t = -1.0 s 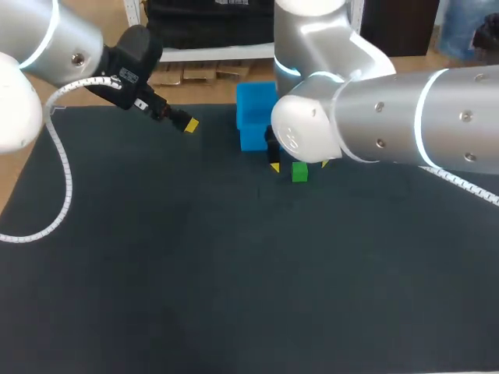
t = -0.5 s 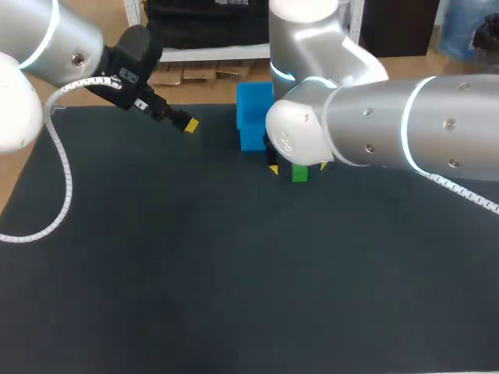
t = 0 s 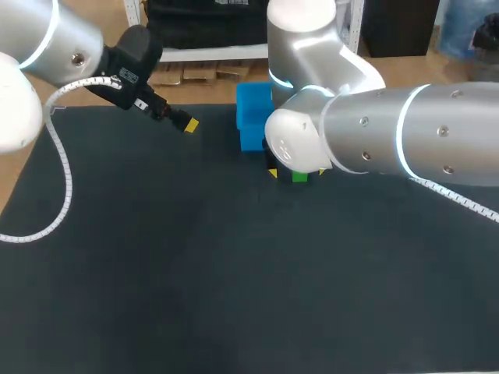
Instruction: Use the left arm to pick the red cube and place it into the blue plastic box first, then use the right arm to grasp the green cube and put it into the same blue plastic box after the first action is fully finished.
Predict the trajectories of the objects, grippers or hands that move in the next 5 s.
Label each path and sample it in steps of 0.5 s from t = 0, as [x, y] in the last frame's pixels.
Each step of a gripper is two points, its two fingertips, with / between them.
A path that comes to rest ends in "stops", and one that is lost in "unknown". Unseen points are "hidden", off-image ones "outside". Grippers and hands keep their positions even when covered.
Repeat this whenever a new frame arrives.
green cube: [299, 172] [300, 171] [300, 170] [301, 165] [304, 151] [307, 137] [308, 119] [309, 103] [311, 90] hidden hidden
robot's right gripper: [279, 176]/[319, 173] [284, 177]/[314, 175] [293, 176]/[307, 175] [294, 169]/[308, 169] [297, 155]/[311, 155] [299, 143]/[314, 142] [301, 125]/[316, 124] [301, 105]/[316, 103] [304, 93]/[319, 90] [309, 79]/[323, 77] [306, 69]/[321, 66]

